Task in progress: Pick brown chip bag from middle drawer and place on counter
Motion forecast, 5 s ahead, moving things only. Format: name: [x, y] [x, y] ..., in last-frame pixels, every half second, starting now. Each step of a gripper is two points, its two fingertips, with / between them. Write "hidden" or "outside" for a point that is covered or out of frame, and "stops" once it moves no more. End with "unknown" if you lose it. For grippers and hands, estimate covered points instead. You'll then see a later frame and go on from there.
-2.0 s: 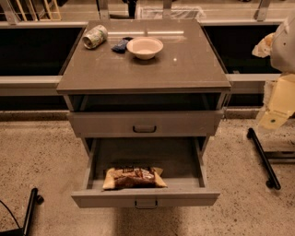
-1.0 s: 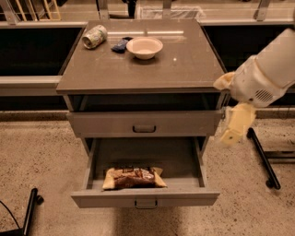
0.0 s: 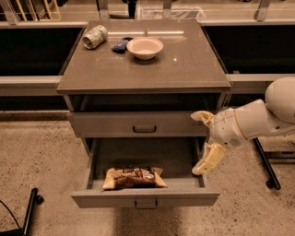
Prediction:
brown chip bag: [134, 178] [134, 178] [134, 178] [134, 178] [134, 178] [134, 178] [134, 178] [134, 178] [134, 178] [134, 177] [139, 163]
robot gripper: [191, 116]/[193, 172] [186, 119]/[188, 174] [170, 131]/[172, 181] [157, 145]/[159, 186] [146, 161]/[148, 182] [139, 169]/[140, 183] [133, 173]/[135, 186] [131, 173]/[133, 185] [132, 174]/[133, 184] [135, 167]/[134, 175] [143, 152]/[143, 159]

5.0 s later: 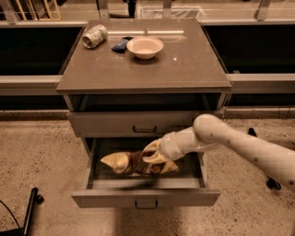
brown chip bag: [139, 163] [155, 150] [163, 143] [178, 129] [183, 124] [191, 108] [197, 86] [202, 67] [206, 48] [203, 47] [201, 46]
robot gripper: [143, 152]/[143, 159] [161, 138]/[160, 145] [170, 129]/[169, 138] [183, 114]/[183, 123] [188, 109]/[188, 118] [195, 93]/[195, 102] [201, 70]/[201, 80] [205, 50]/[204, 62] [210, 31]/[207, 43] [207, 30]/[206, 42] [205, 29]/[204, 40]

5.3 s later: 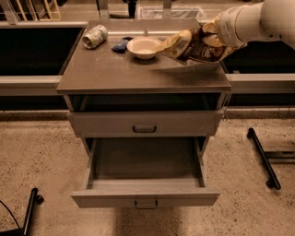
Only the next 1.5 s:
brown chip bag: [199, 46] [201, 53] [204, 59] [205, 64]
robot gripper: [203, 29]/[203, 40] [203, 20]/[211, 49] [203, 11]/[219, 58] [203, 5]/[225, 64]

